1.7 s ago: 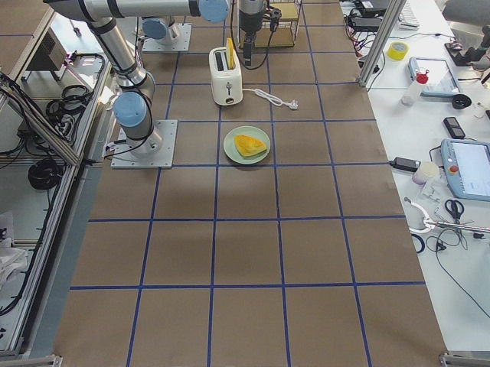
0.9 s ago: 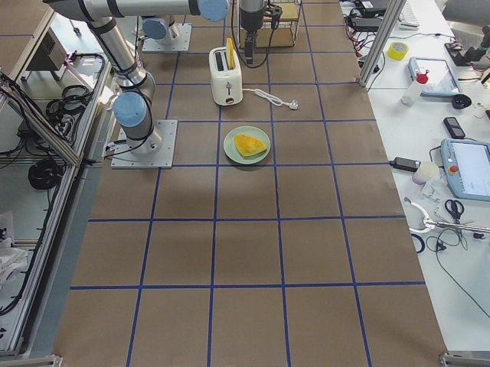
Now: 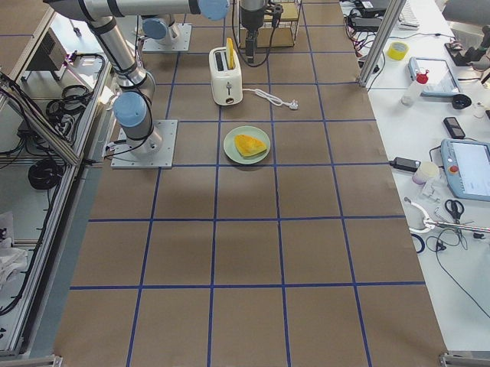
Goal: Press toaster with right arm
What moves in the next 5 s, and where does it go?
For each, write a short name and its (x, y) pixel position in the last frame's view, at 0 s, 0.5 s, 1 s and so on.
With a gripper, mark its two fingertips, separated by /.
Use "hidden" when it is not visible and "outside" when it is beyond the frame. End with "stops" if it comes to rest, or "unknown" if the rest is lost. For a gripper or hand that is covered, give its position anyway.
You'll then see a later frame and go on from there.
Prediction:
black robot gripper: (250, 63)/(250, 62) (249, 65)/(249, 63) (247, 66)/(247, 64) (247, 69)/(247, 68) (249, 74)/(249, 73) (250, 77)/(250, 75) (248, 84)/(248, 83) (242, 88)/(242, 87) (235, 92)/(235, 90) (230, 91)/(230, 90) (229, 89)/(229, 87)

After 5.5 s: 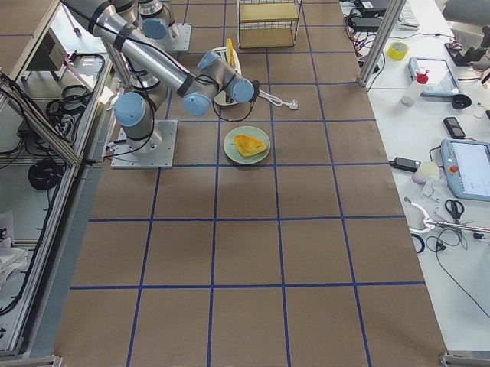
black robot gripper: (229, 87)/(229, 86) (229, 90)/(229, 88) (229, 92)/(229, 91) (229, 94)/(229, 93) (233, 96)/(233, 95) (239, 99)/(239, 97) (243, 98)/(243, 97) (246, 90)/(246, 89) (249, 82)/(249, 80) (248, 74)/(248, 72) (247, 65)/(247, 64)

